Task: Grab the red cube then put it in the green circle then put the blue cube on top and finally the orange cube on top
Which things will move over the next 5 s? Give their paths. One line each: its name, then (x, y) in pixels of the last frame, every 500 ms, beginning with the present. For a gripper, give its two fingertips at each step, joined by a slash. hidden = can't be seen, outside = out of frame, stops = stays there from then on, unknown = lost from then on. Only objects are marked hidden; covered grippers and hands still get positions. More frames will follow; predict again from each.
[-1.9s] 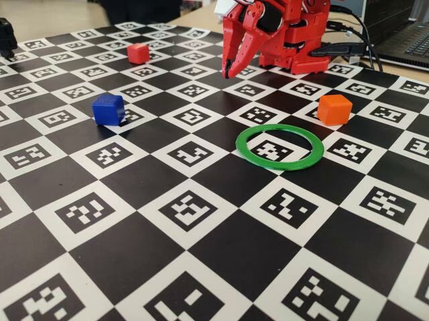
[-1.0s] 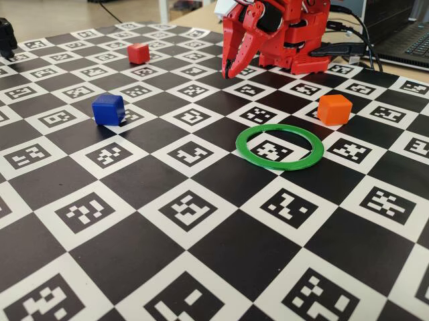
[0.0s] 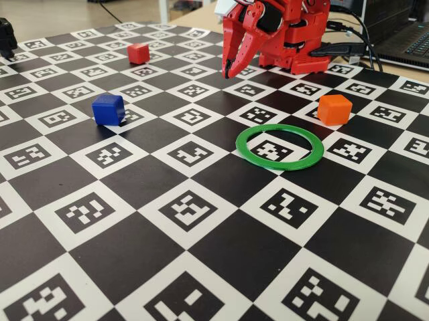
red robot gripper: (230, 78)/(225, 78) (230, 78)/(225, 78) (232, 78)/(227, 79) (234, 44)/(231, 44) outside outside outside (124, 45)/(153, 41) (123, 58)/(150, 52) (122, 60)/(149, 55) (131, 61)/(151, 56)

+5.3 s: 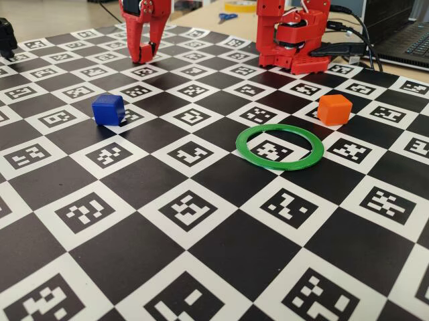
red cube: (142, 53) hidden hidden hidden (273, 56) (272, 98) (278, 123) (281, 131) (282, 134) stops
red robot gripper: (136, 62)/(152, 56) outside outside outside (263, 72)/(288, 57) (264, 116)/(289, 101) (269, 140)/(294, 124) (273, 148)/(297, 132) (273, 152)/(298, 135) (271, 154)/(299, 135) (265, 143)/(299, 121)

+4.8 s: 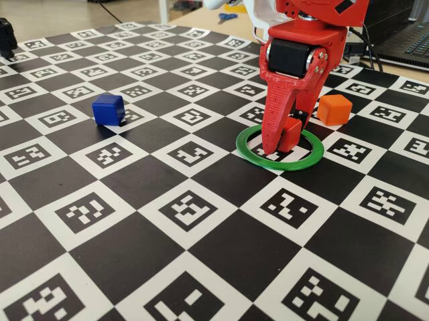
blue cube: (109, 110) (109, 110) (109, 110) (109, 110) (109, 110) (109, 110) (109, 110) (109, 110) (109, 109) (117, 91) (163, 59)
red robot gripper: (269, 154)/(300, 133) (260, 125)/(298, 102) (176, 87)/(223, 78) (91, 50)/(147, 54) (60, 52)/(119, 60) (65, 81)/(122, 86) (76, 104)/(129, 106) (80, 115)/(130, 118) (89, 117)/(127, 118) (100, 101)/(135, 101) (145, 70)/(181, 67)

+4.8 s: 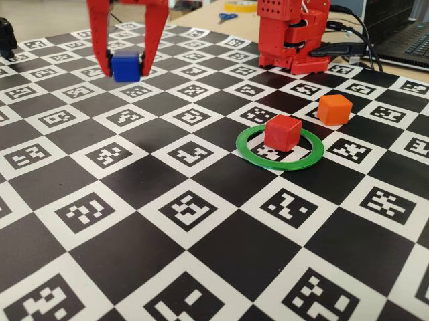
blue cube: (127, 66) (218, 48) (293, 35) (296, 64) (290, 99) (289, 102) (288, 105) stops
red robot gripper: (109, 76)/(145, 76) (199, 61)/(235, 53) (275, 50)/(308, 37) (282, 80)/(308, 66) (278, 116)/(302, 99) (272, 120)/(301, 101) (267, 124)/(301, 103) (265, 120)/(305, 100) (262, 90)/(312, 78) (255, 40)/(318, 40) (260, 26)/(327, 30)

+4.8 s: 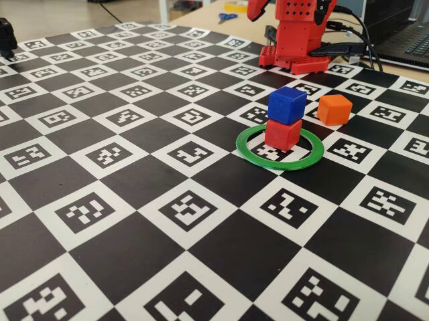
orange cube: (334, 110) (334, 110) (334, 110) (334, 110) (334, 110) (334, 110) (333, 110) (325, 109) (315, 108) (308, 91) (306, 52)
red robot gripper: (252, 21)/(318, 24) (271, 34)/(339, 40) (290, 47)/(360, 55) (303, 63)/(375, 73) (295, 90)/(364, 98) (295, 103)/(355, 110) (297, 114)/(348, 117) (296, 115)/(339, 118) (294, 114)/(330, 117) (292, 100)/(323, 100) (293, 64)/(318, 58)

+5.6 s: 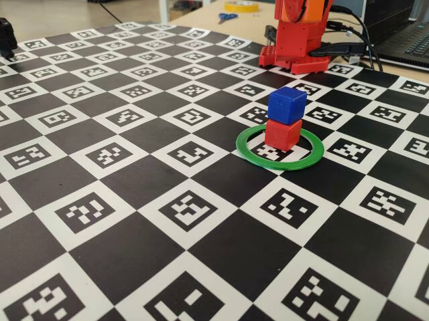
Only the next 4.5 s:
orange cube: (303, 5) (304, 29) (302, 50) (296, 65) (292, 73) (291, 77) stops
red robot gripper: (294, 22)/(312, 7) (297, 48)/(311, 31) (297, 71)/(308, 53) (291, 86)/(302, 67) (286, 94)/(300, 74) (280, 100)/(301, 78) (268, 100)/(305, 77) (264, 84)/(309, 67) outside outside

